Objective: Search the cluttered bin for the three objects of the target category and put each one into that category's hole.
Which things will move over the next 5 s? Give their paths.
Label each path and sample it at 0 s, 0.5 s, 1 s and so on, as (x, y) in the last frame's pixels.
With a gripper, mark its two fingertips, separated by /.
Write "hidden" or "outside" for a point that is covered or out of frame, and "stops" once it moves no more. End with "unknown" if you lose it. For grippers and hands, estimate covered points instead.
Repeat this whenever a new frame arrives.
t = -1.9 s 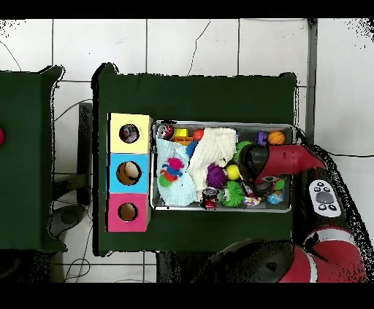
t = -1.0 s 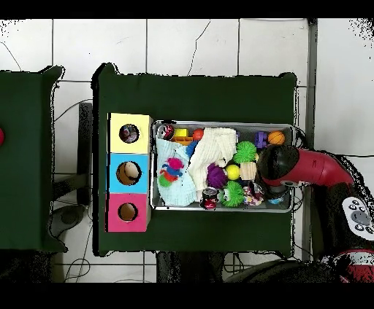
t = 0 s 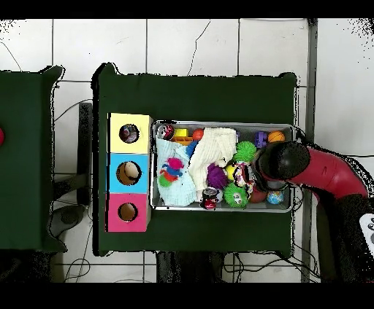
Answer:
colorful patterned wrapper: (243, 177) (236, 161) (221, 146) hidden hidden hidden hidden hidden hidden hidden hidden
gripper: (252, 177)/(252, 177) (251, 168)/(251, 168) (240, 154)/(240, 154) (209, 143)/(209, 143) (185, 139)/(185, 139) (174, 133)/(174, 133) (149, 121)/(149, 121) (120, 113)/(120, 113) (120, 117)/(120, 117) (132, 132)/(132, 132) (133, 145)/(133, 145)

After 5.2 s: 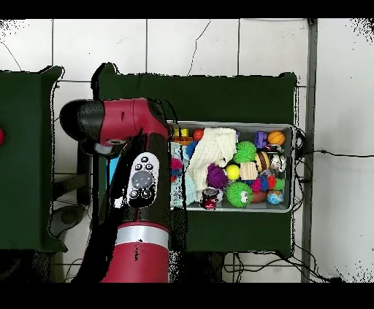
colorful patterned wrapper: hidden hidden hidden hidden hidden hidden (123, 100) (114, 103) hidden hidden hidden
gripper: (132, 149)/(132, 149) (132, 148)/(132, 148) (130, 130)/(130, 130) (128, 121)/(128, 121) (132, 121)/(132, 121) (133, 105)/(133, 105) (131, 112)/(131, 112) (121, 116)/(121, 116) (115, 124)/(115, 124) (114, 128)/(114, 128) (117, 132)/(117, 132)

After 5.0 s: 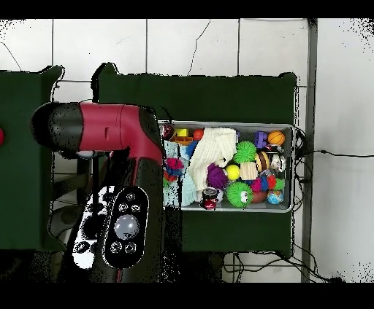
gripper: (117, 132)/(117, 132) (120, 137)/(120, 137) (122, 153)/(122, 153) (124, 164)/(124, 164) (122, 166)/(122, 166) (122, 157)/(122, 157) (127, 135)/(127, 135) (128, 128)/(128, 128) (132, 128)/(132, 128) (136, 136)/(136, 136) (140, 142)/(140, 142)

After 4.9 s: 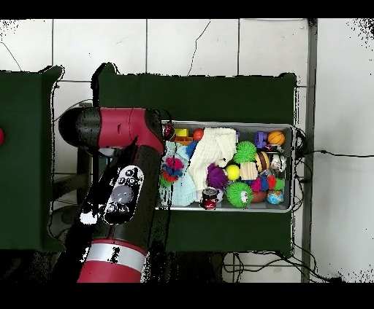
gripper: (140, 142)/(140, 142) (140, 140)/(140, 140) (139, 135)/(139, 135) (138, 135)/(138, 135) (137, 135)/(137, 135) (137, 135)/(137, 135) (136, 133)/(136, 133) (133, 135)/(133, 135) (133, 135)/(133, 135) (137, 133)/(137, 133) (141, 131)/(141, 131)

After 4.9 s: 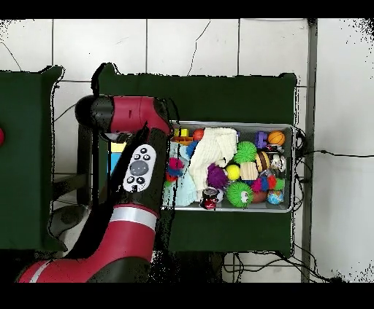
gripper: (142, 131)/(142, 131) (142, 133)/(142, 133) (140, 140)/(140, 140) (143, 144)/(143, 144) (143, 143)/(143, 143) (142, 143)/(143, 143) (141, 143)/(143, 143) (141, 143)/(143, 142) (139, 135)/(141, 135) stops

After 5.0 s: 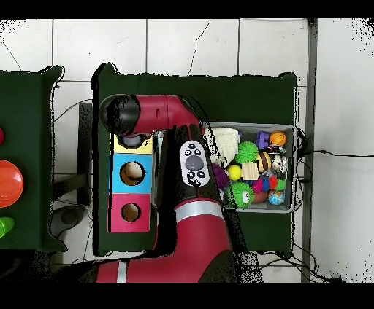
gripper: (138, 137)/(140, 137) (137, 136)/(139, 136) (138, 133)/(140, 133) (137, 134)/(139, 133) (137, 136)/(139, 135) (154, 133)/(159, 132) (167, 129)/(180, 128) (163, 136)/(176, 135) (151, 138)/(163, 136) (144, 140)/(156, 137) (138, 143)/(150, 140)

